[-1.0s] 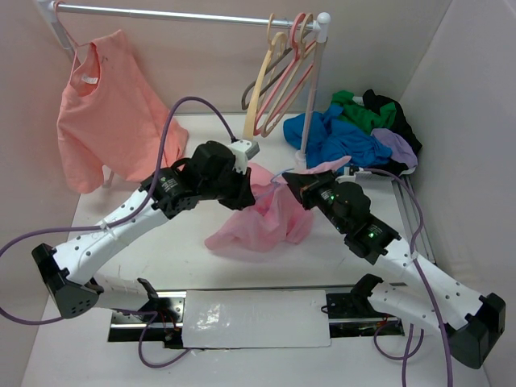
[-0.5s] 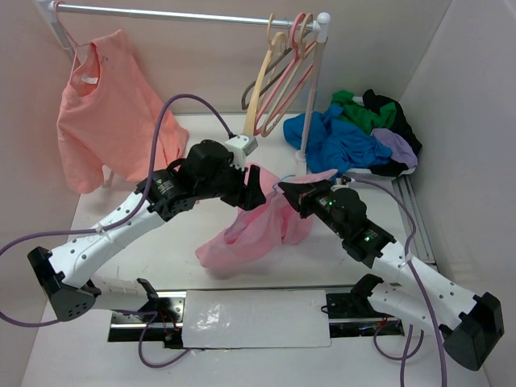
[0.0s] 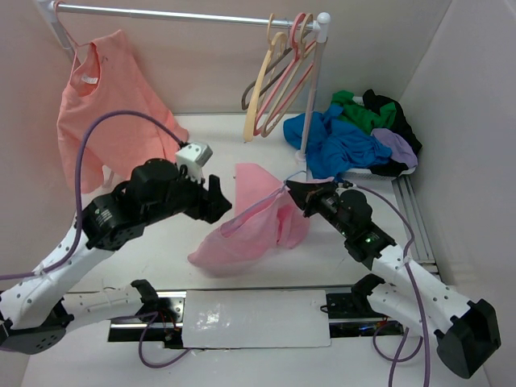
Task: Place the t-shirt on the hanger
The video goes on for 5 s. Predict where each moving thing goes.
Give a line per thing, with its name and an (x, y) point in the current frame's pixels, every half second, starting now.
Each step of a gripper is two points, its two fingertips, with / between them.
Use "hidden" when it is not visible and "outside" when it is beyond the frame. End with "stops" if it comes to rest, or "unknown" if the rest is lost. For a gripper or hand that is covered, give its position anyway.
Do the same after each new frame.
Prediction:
pink t-shirt: (255, 222) (255, 222) (255, 221) (258, 213) (261, 212) (261, 216) (261, 216) (256, 214) (240, 215) (214, 207) (173, 147)
blue wire hanger: (279, 200) (279, 196) (280, 193) (284, 191) (285, 190) (285, 190) (284, 189) (266, 186) (236, 180) (194, 158) (132, 80)
robot's left gripper: (213, 195)/(232, 204) (204, 224)/(222, 233) (214, 242)/(217, 243) (216, 221)/(216, 221) (240, 202)/(240, 202) (247, 205)/(253, 211) (253, 208)/(255, 211) (239, 216)/(239, 216) (218, 228)/(218, 228) (171, 211)/(171, 211) (133, 126)/(133, 126)
robot's right gripper: (285, 182)/(285, 182) (290, 178)/(290, 178) (292, 175)/(292, 175) (293, 174)/(293, 174) (293, 174)/(293, 174) (292, 175)/(292, 175) (291, 175)/(291, 175) (292, 165)/(292, 178) (287, 179)/(306, 186) (301, 175)/(324, 183) (302, 177)/(326, 184)

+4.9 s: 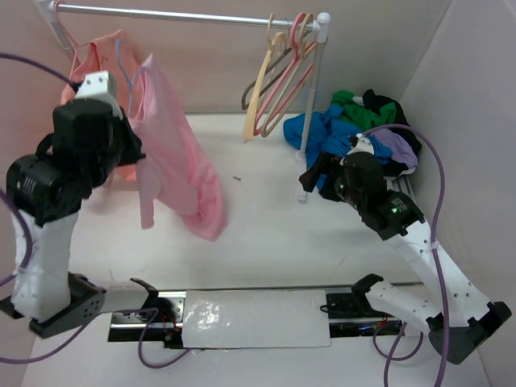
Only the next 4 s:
pink t-shirt: (176, 153) (165, 126) (163, 110) (163, 116) (148, 117) (138, 114) stops
blue wire hanger: (135, 87) (120, 55) (127, 38) (129, 44) (101, 50) (85, 49) (82, 48) (86, 49) (89, 50)
robot's left gripper: (137, 139)/(137, 139) (121, 91)/(121, 91) (128, 76)/(128, 76) (133, 81)/(133, 81) (103, 85)/(103, 85) (91, 84)/(91, 84) (88, 84)/(88, 84) (69, 87)/(94, 75) (126, 105)/(157, 106)
robot's right gripper: (302, 177)/(325, 184) (301, 171)/(325, 179) (290, 176)/(314, 183) (289, 177)/(313, 184) (289, 175)/(312, 182) (292, 167)/(315, 175) (292, 167)/(315, 175) (294, 166)/(318, 175) (314, 170)/(340, 179)

